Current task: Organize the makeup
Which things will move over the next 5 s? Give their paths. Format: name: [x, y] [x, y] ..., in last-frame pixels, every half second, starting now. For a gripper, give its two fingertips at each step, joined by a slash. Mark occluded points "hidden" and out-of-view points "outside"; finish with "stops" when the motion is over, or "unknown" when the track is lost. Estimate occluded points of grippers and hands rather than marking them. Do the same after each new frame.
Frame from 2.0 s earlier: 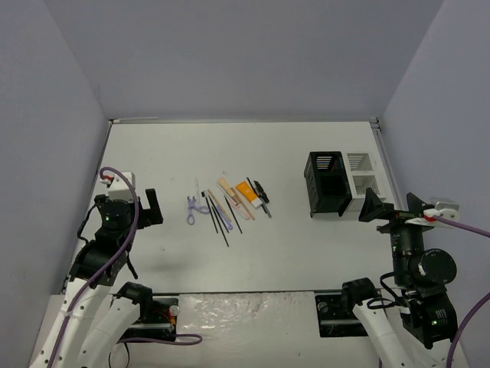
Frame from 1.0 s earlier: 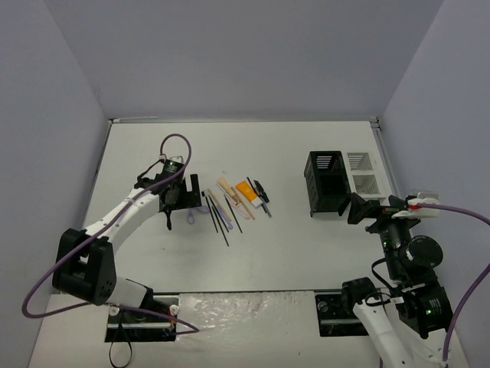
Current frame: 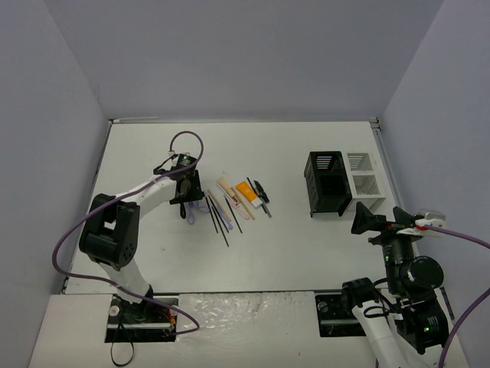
purple eyelash curler: [195, 209] [195, 209] [199, 205] [222, 177] [237, 168] [239, 166] [239, 166] [254, 161] [298, 146] [326, 145] [337, 163]
robot's left gripper: [181, 201]/[195, 199] [184, 204]/[194, 202] [190, 198]/[194, 197] [218, 168]/[221, 165] [231, 162]/[233, 159] [234, 164]/[235, 160] [235, 163]/[236, 159] [234, 172]/[239, 158] [209, 179]/[221, 158] [152, 172]/[182, 164] [145, 180]/[176, 179]
robot's right gripper: [359, 202]/[394, 205] [359, 202]/[394, 206] [353, 197]/[388, 200] [274, 173]/[295, 166] [235, 178]/[250, 166] [235, 171]/[244, 164] [238, 168]/[242, 165] [244, 169]/[245, 168] [274, 156]/[276, 156] [346, 147]/[348, 147] [335, 159]/[337, 158]

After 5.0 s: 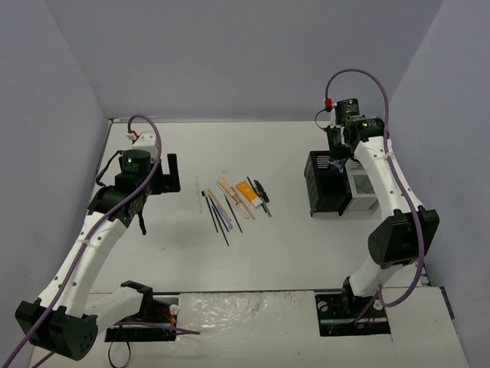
purple eyelash curler: [338, 163] [332, 163] [329, 166] hidden [322, 163] [322, 163] [322, 163] [322, 163] [322, 163] hidden hidden
robot's left gripper: [145, 179]/[176, 178] [143, 183]/[175, 181] [142, 183]/[174, 181] [142, 183]/[173, 181] [135, 185]/[167, 182] [132, 190]/[164, 186] stops
robot's right gripper: [336, 158]/[338, 158] [330, 158]/[332, 158] [326, 162]/[329, 161] [319, 160]/[333, 157] [247, 184]/[260, 175] [236, 211]/[241, 206] [236, 212]/[240, 208] [237, 213]/[241, 208] [237, 213]/[239, 211] [245, 188]/[247, 186] [332, 148]/[335, 148]

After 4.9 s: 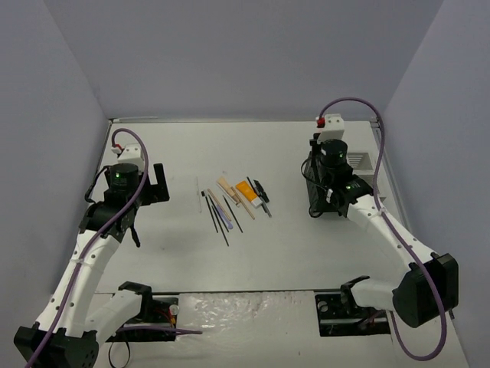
robot's right gripper: [318, 146]/[321, 146] [339, 146]/[342, 146] [328, 154]/[337, 156] [316, 152]/[330, 153] [236, 205]/[245, 199] [229, 228]/[234, 223] [229, 228]/[234, 223] [228, 228]/[233, 223] [231, 229]/[234, 226] [244, 254]/[246, 252] [240, 256]/[246, 250]

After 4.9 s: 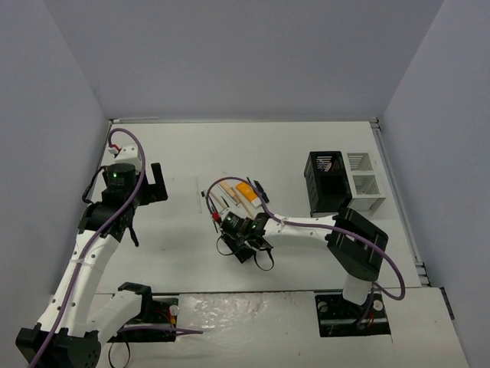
slim lavender makeup tool: hidden hidden [243, 241] hidden hidden hidden hidden hidden hidden hidden [328, 166]
robot's left gripper: [130, 190]/[162, 186] [130, 190]/[162, 186] [131, 190]/[162, 186] [131, 191]/[162, 186] [131, 190]/[162, 185] [131, 190]/[162, 185] [132, 190]/[163, 186] [135, 192]/[165, 187] [160, 204]/[188, 201] [181, 203]/[202, 201] [190, 207]/[201, 206]
robot's right gripper: [241, 257]/[248, 251] [238, 250]/[244, 245] [241, 247]/[243, 245] [299, 164]/[302, 163] [340, 145]/[343, 146] [331, 153]/[334, 153] [323, 160]/[339, 162] [294, 157]/[313, 154] [279, 192]/[301, 186] [290, 187]/[316, 182] [297, 189]/[326, 183]

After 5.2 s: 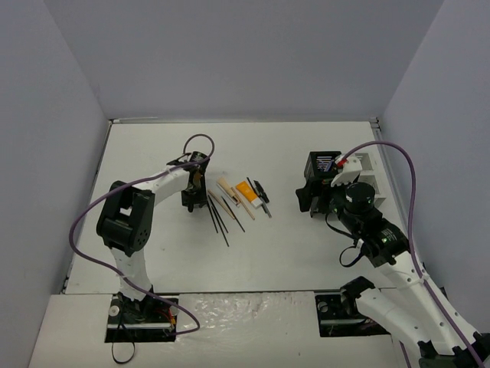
thin white makeup brush: hidden hidden [233, 157] [248, 162] [256, 164] [261, 164] hidden hidden hidden hidden [360, 163]
robot's left gripper: [192, 207]/[200, 206] [193, 208]/[195, 208] [213, 177]/[215, 178] [244, 181]/[245, 183] [248, 182]/[249, 184] [244, 179]/[254, 186] [180, 156]/[210, 158] [147, 179]/[176, 175] [146, 179]/[175, 174] [148, 181]/[177, 175] [171, 192]/[199, 186]
robot's right gripper: [297, 190]/[326, 185] [296, 192]/[324, 186] [270, 171]/[294, 165] [253, 154]/[271, 149] [251, 154]/[258, 152] [256, 152]/[257, 152] [345, 126]/[347, 127] [371, 128]/[373, 129] [370, 139]/[373, 140] [356, 145]/[376, 151] [346, 134]/[374, 140]

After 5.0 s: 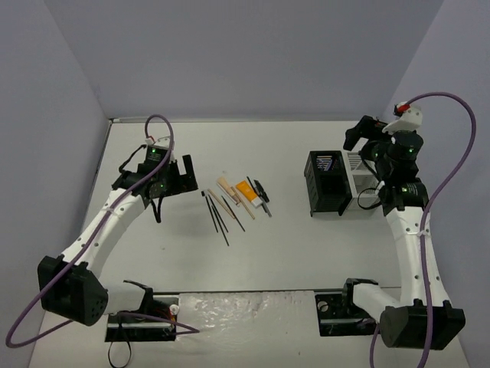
beige makeup brush: [222, 205] [222, 205] [222, 205] [222, 205] [222, 204] [222, 202] [228, 176] hidden hidden hidden hidden
robot's left gripper: [169, 191]/[196, 185] [182, 200]/[208, 192] [170, 196]/[195, 187] [141, 194]/[168, 186] [138, 198]/[166, 190] [136, 198]/[163, 190] [136, 196]/[164, 188] stops
robot's right gripper: [348, 132]/[376, 139] [290, 170]/[312, 166] [239, 207]/[249, 199] [217, 200]/[220, 197] [216, 202]/[219, 199] [216, 200]/[217, 199] [219, 175]/[220, 174] [345, 125]/[346, 126] [374, 137]/[375, 138] [369, 142]/[372, 143] [344, 124]/[365, 128]

